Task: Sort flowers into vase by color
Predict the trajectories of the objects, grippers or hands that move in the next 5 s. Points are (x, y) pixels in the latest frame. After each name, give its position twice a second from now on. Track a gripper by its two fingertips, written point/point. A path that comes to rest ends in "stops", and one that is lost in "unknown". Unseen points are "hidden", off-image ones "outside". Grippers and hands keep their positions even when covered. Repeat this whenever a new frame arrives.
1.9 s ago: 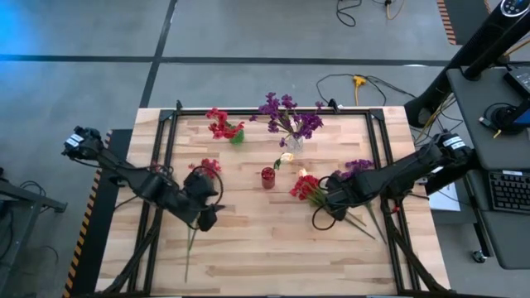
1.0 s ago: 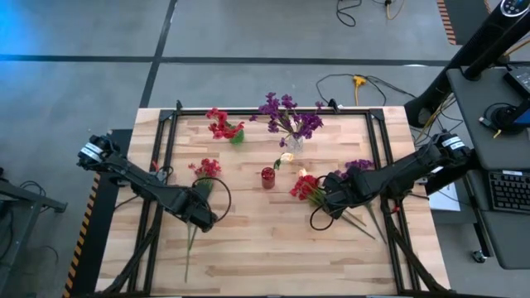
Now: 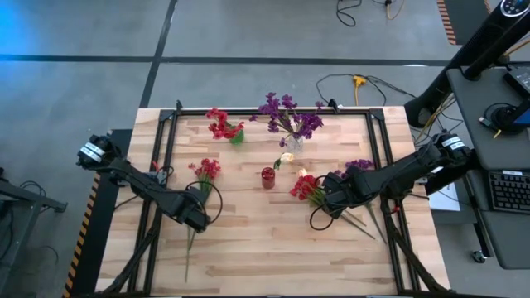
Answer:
cream tulip: (189, 230) (186, 230) (183, 230) (181, 230) (182, 229) (184, 226) (190, 221) (218, 211) (237, 233) (250, 226) (261, 220)
small red flower bunch: (202, 190) (206, 191) (210, 192) stops
robot's left gripper: (186, 211)/(192, 216) (189, 214)/(190, 214) (185, 214)/(189, 217) (177, 224)/(185, 231) (179, 226)/(186, 230) (182, 227)/(183, 227) (181, 223)/(181, 223) (217, 212)/(217, 212) (245, 231)/(245, 231) (254, 222)/(254, 222) (277, 224)/(277, 224)
robot's right gripper: (333, 195)/(337, 187) (332, 195)/(337, 187) (331, 195)/(336, 188) (331, 195)/(336, 188) (331, 195)/(336, 188) (331, 195)/(335, 188) (334, 196)/(338, 189) (325, 206)/(328, 197) (299, 231)/(299, 219) (284, 227)/(284, 212) (274, 230)/(274, 214)

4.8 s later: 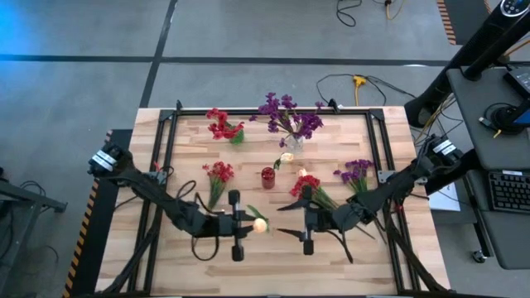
cream tulip: (258, 222) (265, 217) (273, 212) (281, 208) (273, 192) (265, 176) (259, 163) (256, 158) (254, 154) stops
robot's left gripper: (268, 223)/(268, 223) (279, 224)/(279, 224) (278, 219)/(279, 222) (267, 214)/(268, 224) (240, 193)/(240, 204) (228, 186)/(228, 196) (223, 183)/(224, 193) stops
robot's right gripper: (278, 228)/(278, 211) (274, 227)/(274, 214) (274, 218)/(274, 217) (280, 210)/(280, 209) (275, 198)/(275, 197) (265, 181)/(265, 180) (260, 165)/(260, 164) (261, 155)/(261, 155) stops

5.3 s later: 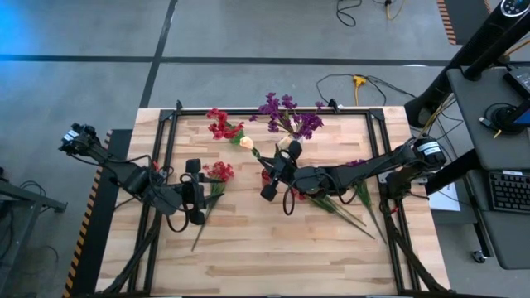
cream tulip: (253, 150) (256, 161) (252, 160) stops
robot's left gripper: (223, 183)/(224, 193) (223, 183)/(224, 193) (223, 183)/(224, 193) (224, 183)/(225, 193) (224, 184)/(225, 193) (227, 188)/(230, 197) (233, 197)/(236, 206) stops
robot's right gripper: (259, 158)/(260, 158) (258, 162)/(262, 155) (258, 172)/(264, 163) (269, 192)/(273, 181) (294, 209)/(296, 198) (316, 207)/(320, 196) (326, 213)/(330, 202) (331, 213)/(335, 203) (326, 211)/(330, 202) (325, 207)/(326, 205) (324, 205)/(324, 205)

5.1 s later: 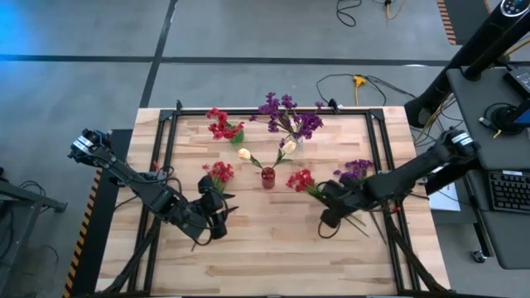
large red flower bunch: (319, 195) (311, 200) (305, 210) (306, 233) (301, 241) (291, 239) (290, 238) (287, 231) (252, 204) (217, 170) (191, 140)
robot's left gripper: (235, 197)/(238, 206) (241, 203)/(243, 213) (245, 208)/(246, 219) (257, 214)/(258, 233) (273, 220)/(273, 238) (287, 225)/(286, 241) (286, 230)/(286, 235) (285, 231)/(285, 231) (267, 218)/(267, 218) (236, 178)/(236, 179) (211, 145)/(211, 145)
robot's right gripper: (323, 203)/(323, 202) (319, 200)/(319, 200) (302, 219)/(302, 219) (295, 237)/(295, 236) (285, 237)/(285, 237) (278, 235)/(278, 234) (277, 234)/(277, 233) (279, 233)/(277, 221) (293, 226)/(290, 211) (298, 209)/(297, 195) (297, 190)/(296, 177)

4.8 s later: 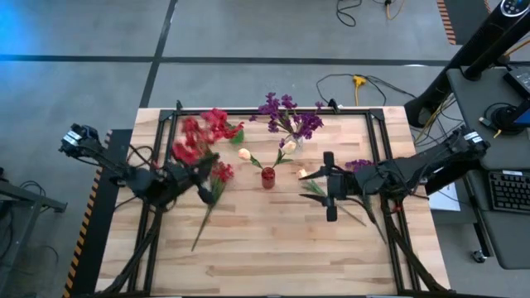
large red flower bunch: (197, 143) (183, 134) (185, 135) (188, 135) (202, 131) (208, 126) (210, 129) (211, 125) (218, 122) (225, 122) (223, 121)
robot's left gripper: (219, 155)/(219, 155) (209, 142)/(209, 142) (207, 149)/(207, 150) (214, 143)/(214, 143) (220, 140)/(220, 140) (224, 134)/(224, 134) (226, 134)/(226, 134) (224, 129)/(224, 129) (230, 126)/(230, 126) (236, 125)/(236, 125) (234, 124)/(234, 124)
robot's right gripper: (300, 193)/(299, 180) (295, 187)/(294, 175) (295, 188)/(294, 175) (295, 188)/(293, 175) (295, 187)/(293, 175) (295, 187)/(293, 174) (294, 187)/(293, 174) (294, 187)/(293, 174) (293, 182)/(293, 169) stops

